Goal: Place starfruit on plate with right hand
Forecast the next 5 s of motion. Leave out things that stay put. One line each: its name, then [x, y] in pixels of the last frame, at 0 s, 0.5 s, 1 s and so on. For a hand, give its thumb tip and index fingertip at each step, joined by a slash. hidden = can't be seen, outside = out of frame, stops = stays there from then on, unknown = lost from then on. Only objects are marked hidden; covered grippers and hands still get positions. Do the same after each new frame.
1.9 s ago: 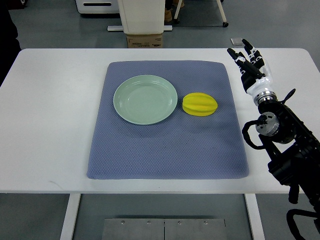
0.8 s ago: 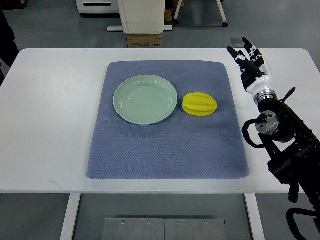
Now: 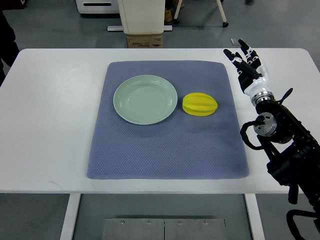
five-fingered robot hand: [225, 50]/[239, 41] [221, 54]/[236, 43] [215, 56]/[229, 41] [189, 69]/[197, 42] [180, 84]/[179, 55] [188, 96]/[180, 68] [196, 105]/[185, 78] [198, 114]/[185, 88] [198, 117]/[187, 91] [199, 117]/[190, 92] [198, 115]/[190, 93]

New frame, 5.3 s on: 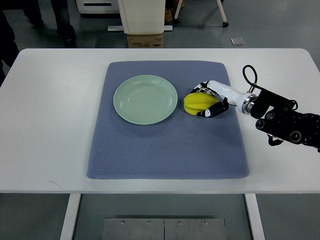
yellow starfruit: [201, 104] [192, 90] [182, 75] [152, 72] [141, 83] [150, 96] [153, 103] [155, 107] stops
five-fingered robot hand: [198, 114]/[190, 94] [188, 100]/[182, 78] [179, 86]/[173, 63] [150, 83]/[142, 60] [139, 94]/[131, 72] [147, 107]/[139, 85] [150, 113]/[143, 91] [154, 119]/[144, 93] [144, 121]/[133, 94] [153, 107]/[143, 78] [182, 76]/[182, 48]

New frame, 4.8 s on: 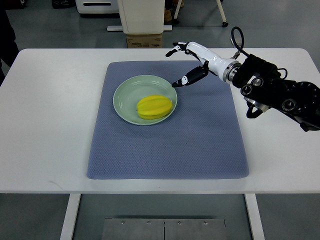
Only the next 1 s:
five-fingered robot hand: [173, 86]/[166, 56] [195, 64]/[203, 39] [214, 54]/[227, 41]

